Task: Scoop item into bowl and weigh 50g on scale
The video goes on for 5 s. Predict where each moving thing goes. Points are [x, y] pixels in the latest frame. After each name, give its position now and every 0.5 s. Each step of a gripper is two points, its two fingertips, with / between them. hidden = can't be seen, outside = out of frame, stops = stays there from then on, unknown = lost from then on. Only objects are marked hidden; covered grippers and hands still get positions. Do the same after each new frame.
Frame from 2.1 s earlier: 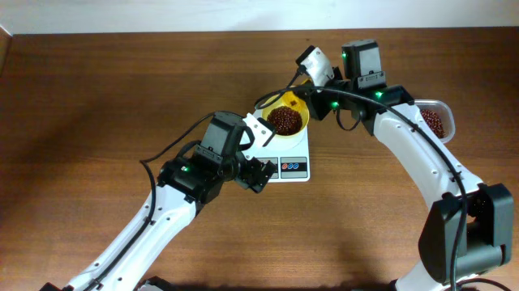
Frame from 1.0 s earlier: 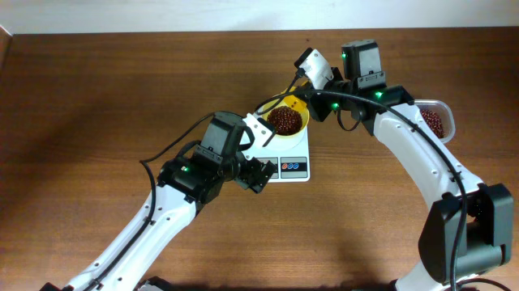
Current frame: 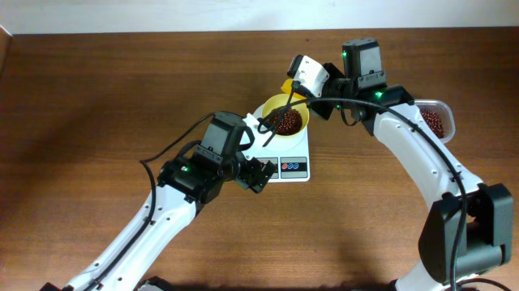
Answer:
yellow measuring scoop: [298, 88] hidden hidden hidden [414, 112] [413, 119] [412, 120] [419, 119] [419, 114] [410, 106] [370, 97]
robot's right gripper: [297, 88]/[297, 88] [306, 58]/[306, 58] [359, 40]/[359, 40] [406, 43]/[406, 43] [422, 90]/[422, 90] [417, 109]/[417, 109] [415, 104]/[415, 104] [421, 106]/[421, 106] [434, 100]/[434, 100] [417, 95]/[417, 95] [364, 69]/[364, 69]

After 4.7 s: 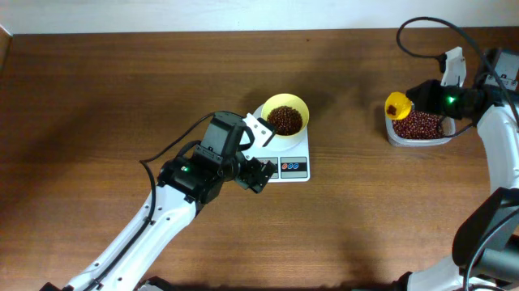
yellow measuring scoop: [406, 103] [346, 93] [299, 85] [301, 91] [302, 91] [302, 91] [319, 77] [335, 63] [376, 76] [423, 96] [446, 106]
robot's right gripper: [409, 92]/[410, 92] [337, 67]/[337, 67] [298, 78]/[298, 78] [300, 88]/[300, 88] [303, 84]/[303, 84] [303, 83]/[303, 83] [302, 75]/[303, 75] [332, 55]/[332, 55] [406, 71]/[406, 71] [453, 97]/[453, 97] [432, 97]/[432, 97]

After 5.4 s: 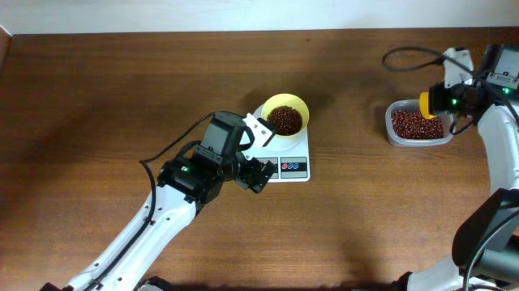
yellow measuring scoop: [434, 103] [428, 100] [425, 117] [427, 127] [428, 134] stops
robot's right gripper: [434, 92]/[434, 92] [439, 91]/[439, 91] [429, 98]/[435, 107] [425, 108]/[437, 124] [416, 113]/[431, 130] [403, 138]/[427, 157] [411, 128]/[443, 152] [409, 136]/[442, 161] [418, 128]/[454, 152] [422, 129]/[465, 130] [437, 111]/[484, 109]

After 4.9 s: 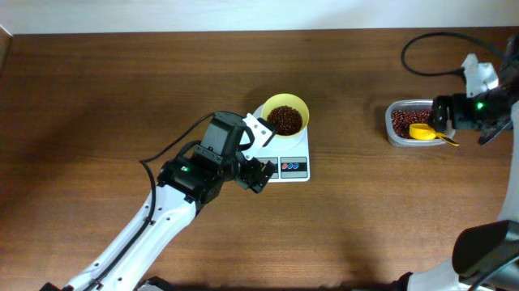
robot's left gripper: [240, 142]/[272, 167] [240, 142]/[272, 167] [240, 142]/[272, 167] [240, 142]/[272, 167] [240, 142]/[272, 167] [240, 142]/[272, 167] [240, 142]/[272, 167] [240, 142]/[272, 167] [220, 143]/[258, 162] [159, 151]/[204, 160] [147, 170]/[191, 174]
robot's right gripper: [430, 120]/[475, 120] [441, 104]/[490, 102] stops

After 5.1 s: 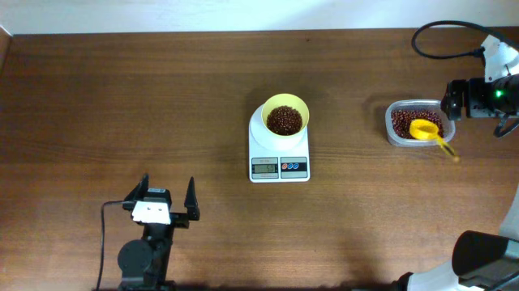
robot's right gripper: [441, 104]/[491, 102] [441, 104]/[491, 102] [441, 104]/[491, 102] [441, 96]/[490, 93] [435, 51]/[493, 36] [402, 108]/[457, 89] [380, 157]/[429, 151] [375, 174]/[419, 172] stops

